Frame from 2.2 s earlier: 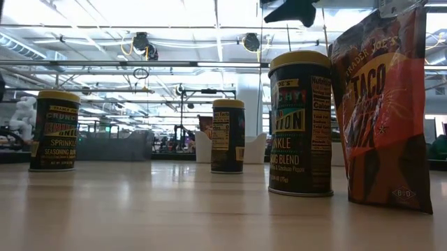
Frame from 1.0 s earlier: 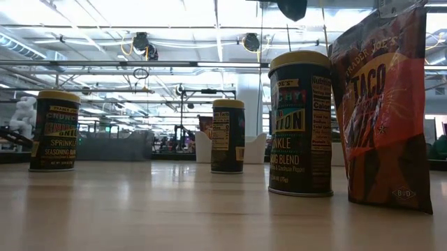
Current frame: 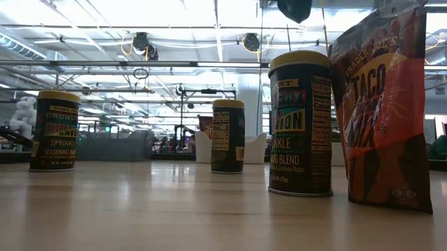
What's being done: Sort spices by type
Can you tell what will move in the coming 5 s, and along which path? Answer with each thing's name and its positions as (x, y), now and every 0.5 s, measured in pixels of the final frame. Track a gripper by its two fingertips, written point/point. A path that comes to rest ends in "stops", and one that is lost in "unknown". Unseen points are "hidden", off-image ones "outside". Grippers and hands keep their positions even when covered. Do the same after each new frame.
red taco seasoning packet: hidden hidden hidden hidden hidden hidden (96, 18) (211, 47) (233, 98) (236, 116) (235, 130)
robot's left gripper: outside outside outside outside outside outside outside (212, 31)/(212, 31) (232, 86)/(232, 86) (236, 107)/(236, 107) (232, 112)/(232, 112)
robot's right gripper: outside outside/(248, 4) outside/(248, 4) outside/(248, 5) outside/(247, 6) outside/(247, 7) outside/(257, 17) (280, 21)/(282, 32) (283, 39)/(290, 48) (283, 40)/(292, 51) (282, 40)/(293, 52)

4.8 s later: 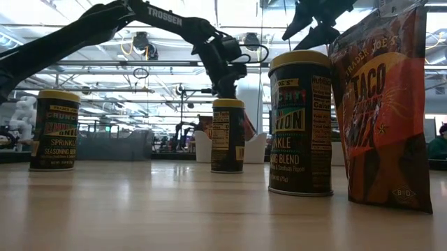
red taco seasoning packet: (238, 127) (231, 134) hidden hidden hidden hidden hidden hidden hidden hidden hidden
robot's left gripper: (235, 110)/(235, 110) (229, 117)/(229, 117) (229, 117)/(229, 117) (229, 117)/(229, 117) (227, 111)/(228, 111) (213, 84)/(214, 83) (188, 22)/(188, 20) outside outside outside outside
robot's right gripper: (282, 40)/(293, 52) (282, 40)/(293, 52) (282, 40)/(292, 52) (282, 39)/(292, 51) (282, 39)/(292, 51) (282, 36)/(290, 49) (283, 20)/(285, 37) outside/(264, 5) outside outside outside

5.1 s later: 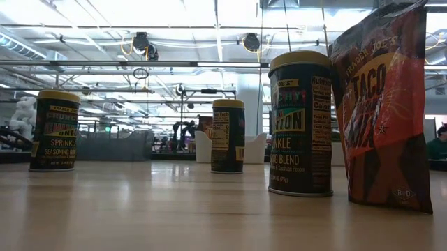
red taco seasoning packet: (383, 112) (383, 112) (383, 112) (383, 112) (380, 111) (374, 109) (354, 103) (315, 91) (275, 79) (244, 80) (238, 102)
black spice can with yellow lid: (300, 123) (300, 123) (300, 123) (300, 123) (299, 123) (294, 123) stops
robot's left gripper: outside outside outside outside (378, 21)/(363, 13) (364, 41)/(352, 40) (389, 5)/(388, 5) outside (278, 16)/(278, 16) (245, 61)/(246, 62) (242, 87)/(243, 87)
robot's right gripper: outside outside outside outside outside outside outside outside outside/(335, 3) (301, 9)/(306, 25) (285, 21)/(293, 36)

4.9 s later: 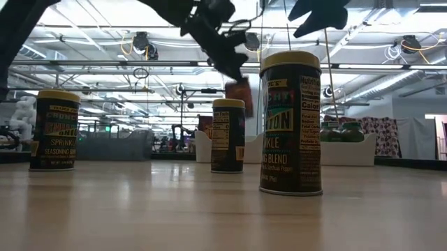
red taco seasoning packet: (239, 98) (235, 119) (233, 131) (234, 135) (240, 137) (247, 139) stops
robot's left gripper: (243, 81)/(243, 81) (242, 104)/(243, 104) (239, 113)/(239, 113) (240, 114)/(240, 114) (240, 115)/(241, 115) (237, 110)/(239, 111) (234, 75)/(237, 76) (209, 51)/(209, 49) (152, 28)/(150, 22) (91, 43)/(87, 34) (80, 75)/(56, 54)
robot's right gripper: (288, 21)/(294, 35) (282, 24)/(292, 39) (279, 32)/(290, 45) (275, 40)/(287, 52) (274, 38)/(286, 51) (274, 38)/(285, 51) (273, 36)/(285, 51) (272, 32)/(283, 48) (265, 21)/(274, 38) (262, 17)/(270, 33) (263, 18)/(269, 33)

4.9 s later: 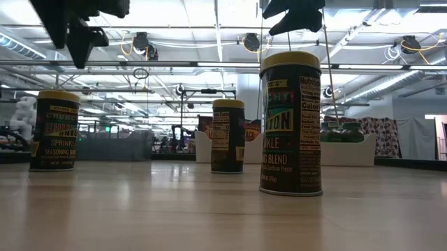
black spice can with yellow lid: (55, 131) (55, 131) (55, 131) (55, 131) (57, 131) (81, 113) (110, 92) (128, 85) (132, 114) (136, 136) (140, 141)
robot's left gripper: (80, 69)/(62, 49) (81, 96)/(49, 81) (79, 115)/(45, 105) (76, 121)/(42, 114) (76, 121)/(46, 114) (81, 113)/(60, 106) (124, 75)/(121, 68) (125, 78)/(134, 76) (132, 108)/(140, 108) (133, 127)/(142, 127) (136, 130)/(146, 129)
robot's right gripper: (263, 18)/(269, 33) (263, 19)/(269, 33) (265, 22)/(271, 35) (265, 25)/(271, 37) (265, 27)/(271, 39) (265, 27)/(271, 39) (264, 27)/(271, 39) (262, 26)/(270, 39) (262, 25)/(271, 40) (264, 27)/(274, 43) (263, 27)/(273, 42)

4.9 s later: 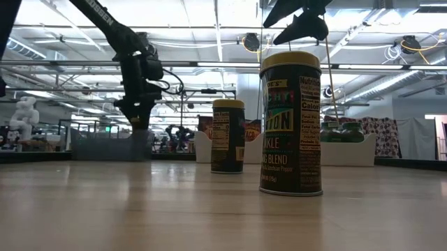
robot's left gripper: (136, 128)/(146, 128) (136, 132)/(146, 132) (134, 132)/(146, 132) (132, 117)/(143, 117) (133, 83)/(140, 71) (149, 56)/(142, 34) (185, 55)/(171, 31) (213, 75)/(196, 60) (235, 88)/(222, 79) (241, 100)/(231, 96) (239, 118)/(227, 117)
robot's right gripper: (263, 28)/(273, 43) (263, 27)/(273, 42) (263, 27)/(273, 42) (263, 27)/(273, 42) (263, 27)/(273, 42) (263, 26)/(272, 41) (269, 29)/(277, 43) (272, 32)/(279, 45) (281, 39)/(286, 51) stops

